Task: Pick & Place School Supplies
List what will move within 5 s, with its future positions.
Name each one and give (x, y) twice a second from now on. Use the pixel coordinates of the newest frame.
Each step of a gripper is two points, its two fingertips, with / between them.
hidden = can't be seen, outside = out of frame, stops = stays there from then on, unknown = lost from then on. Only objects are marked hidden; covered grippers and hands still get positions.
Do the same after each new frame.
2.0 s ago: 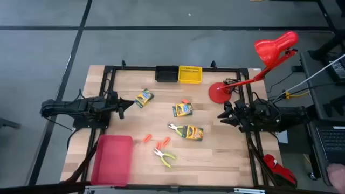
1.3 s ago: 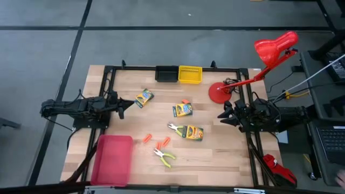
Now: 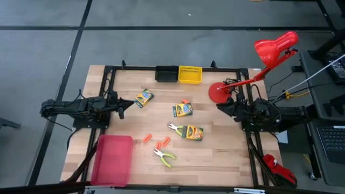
robot's left gripper: (134, 102)/(134, 102) (134, 101)/(134, 101) (133, 95)/(133, 95) (141, 114)/(140, 115) (147, 122)/(147, 123) (158, 128)/(159, 129) (173, 128)/(175, 128) (181, 127)/(183, 128) (178, 127)/(181, 128) (180, 129)/(183, 130) (181, 129)/(184, 129)
robot's right gripper: (217, 107)/(216, 105) (224, 100)/(221, 98) (231, 84)/(229, 84) (241, 80)/(237, 76) (218, 109)/(220, 108) (216, 129)/(219, 127) (211, 132)/(215, 132) (210, 133)/(213, 134) (209, 130)/(213, 130) (206, 133)/(209, 133) (204, 131)/(207, 131)

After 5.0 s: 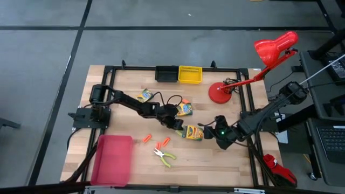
yellow-orange crayon box: (193, 133) (193, 133) (193, 133) (194, 133) (194, 133) (192, 129) (187, 121) (182, 113) (163, 115) (131, 130) (112, 151)
robot's left gripper: (181, 129)/(184, 129) (183, 130)/(185, 131) (184, 130)/(186, 131) (185, 131)/(187, 131) (186, 130)/(186, 130) (187, 131)/(187, 131) (186, 127)/(186, 127) (182, 112)/(182, 112) (160, 112)/(160, 112) (127, 129)/(127, 129) (108, 147)/(108, 147)
robot's right gripper: (204, 131)/(207, 131) (204, 134)/(208, 133) (204, 134)/(208, 134) (204, 134)/(208, 134) (204, 134)/(208, 134) (204, 133)/(207, 133) (202, 133)/(206, 132) (201, 131)/(204, 132) (199, 130)/(202, 130) (193, 128)/(195, 128) (189, 124)/(191, 123)

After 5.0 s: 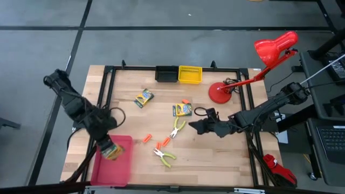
yellow-orange crayon box: (112, 151) (114, 168) (115, 173) (114, 175) (115, 175) (115, 174) (117, 172) (120, 168) stops
robot's left gripper: (108, 147)/(108, 147) (108, 163)/(108, 163) (109, 170)/(109, 170) (111, 173)/(112, 174) (111, 171)/(114, 174) (117, 172)/(118, 174) (114, 175)/(115, 175) (114, 162)/(114, 162) (126, 146)/(127, 146) (129, 108)/(130, 109) (135, 98)/(138, 99)
robot's right gripper: (189, 124)/(191, 123) (188, 122)/(191, 122) (188, 124)/(190, 123) (188, 125)/(189, 124) (187, 125)/(189, 124) (187, 125)/(189, 124) (188, 124)/(189, 124) (187, 124)/(189, 124) (187, 121)/(188, 120) (184, 116)/(185, 114) (182, 112)/(183, 111)

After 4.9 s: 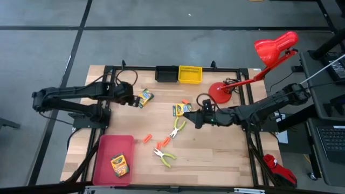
robot's left gripper: (133, 100)/(136, 101) (139, 93)/(140, 93) (139, 92)/(139, 91) (139, 93)/(139, 93) (141, 97)/(141, 97) (142, 103)/(142, 103) (143, 104)/(143, 104) (141, 100)/(141, 100) stops
robot's right gripper: (183, 114)/(184, 113) (177, 103)/(178, 102) (163, 109)/(165, 107) (159, 106)/(161, 105) (164, 106)/(166, 105) (165, 111)/(166, 110) (165, 105)/(167, 104) (164, 101)/(165, 100) (160, 101)/(161, 101) stops

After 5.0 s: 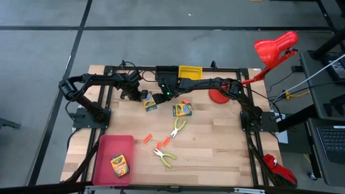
yellow-blue crayon box: (149, 101) (149, 102) (149, 107) (146, 119) (144, 127) (135, 136) (124, 145) stops
robot's left gripper: (141, 101)/(141, 101) (143, 105)/(143, 105) (145, 108)/(145, 108) (141, 119)/(141, 119) (141, 126)/(141, 126) (131, 137)/(131, 137) (108, 145)/(108, 145) (110, 131)/(111, 131) (133, 123)/(134, 123) (145, 122)/(145, 122) (156, 112)/(157, 112)
robot's right gripper: (159, 101)/(160, 100) (158, 104)/(160, 104) (155, 112)/(156, 111) (151, 123)/(152, 122) (151, 128)/(152, 127) (140, 135)/(141, 134) (128, 145)/(129, 145) (131, 134)/(131, 133) (161, 111)/(162, 109) (186, 114)/(187, 113) (197, 112)/(198, 112)

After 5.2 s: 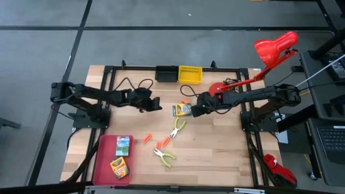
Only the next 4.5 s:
yellow-blue crayon box: (182, 110) (182, 110) (182, 110) (182, 110) (182, 109) (182, 109) (181, 109) (182, 109) (186, 110) (191, 110)
robot's left gripper: (163, 108)/(163, 108) (171, 108)/(171, 108) (171, 109)/(171, 109) (171, 109)/(171, 109) (172, 108)/(172, 108) (172, 108)/(172, 108) (172, 108)/(172, 108) (171, 109)/(171, 109) (173, 109)/(173, 109) (179, 98)/(180, 99)
robot's right gripper: (199, 110)/(200, 110) (197, 110)/(198, 109) (189, 110)/(190, 109) (190, 116)/(191, 115) (190, 113)/(191, 113) (193, 110)/(194, 110) (190, 109)/(191, 109) (191, 111)/(192, 111) (194, 112)/(195, 112) (194, 113)/(195, 113)

